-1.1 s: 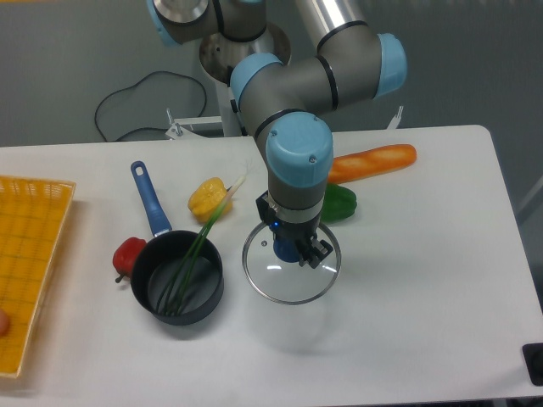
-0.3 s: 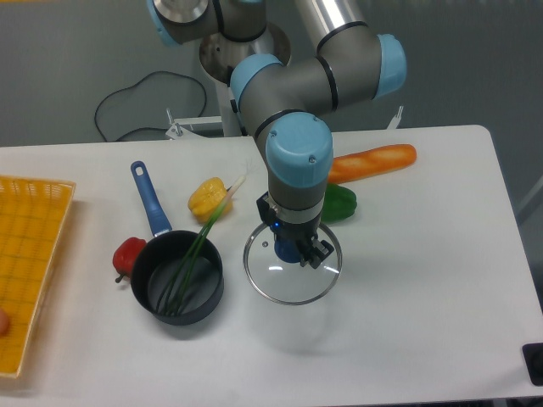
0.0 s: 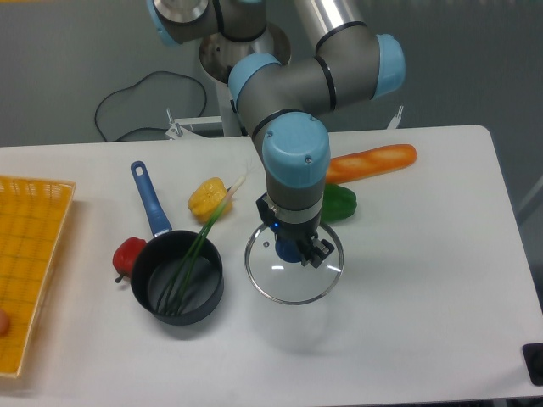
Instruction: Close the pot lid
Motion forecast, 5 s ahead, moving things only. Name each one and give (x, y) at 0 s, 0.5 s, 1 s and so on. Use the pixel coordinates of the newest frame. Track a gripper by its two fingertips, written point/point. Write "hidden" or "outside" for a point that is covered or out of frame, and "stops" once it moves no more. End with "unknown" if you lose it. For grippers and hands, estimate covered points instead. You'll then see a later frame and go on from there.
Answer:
glass pot lid with blue knob: (294, 261) (265, 263) (222, 265) (209, 260) (196, 254) (191, 255) (187, 259) (184, 262) (182, 265) (179, 268) (177, 269)
gripper: (305, 258)/(284, 239) (275, 260)/(254, 241) (230, 264)/(207, 246) (212, 261)/(189, 244) (203, 254)/(180, 237) (197, 255)/(175, 239) (192, 260)/(171, 244) (190, 263)/(168, 248) (188, 265)/(166, 250) (184, 268)/(162, 254) (183, 269)/(161, 254)

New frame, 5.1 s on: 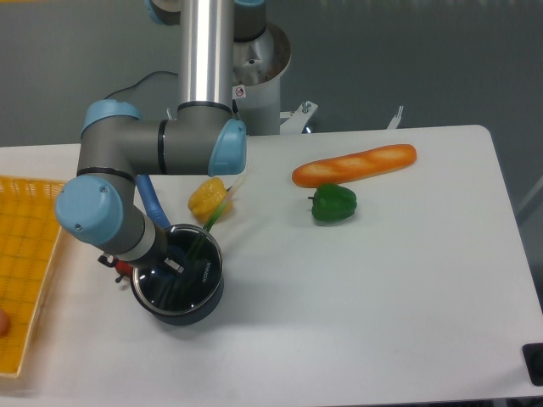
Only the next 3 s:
gripper: (183, 269)/(161, 254) (182, 269)/(160, 254) (184, 271)/(157, 252) (187, 273)/(152, 249) (196, 275)/(160, 247) (246, 263)/(211, 232) (330, 247)/(291, 216)

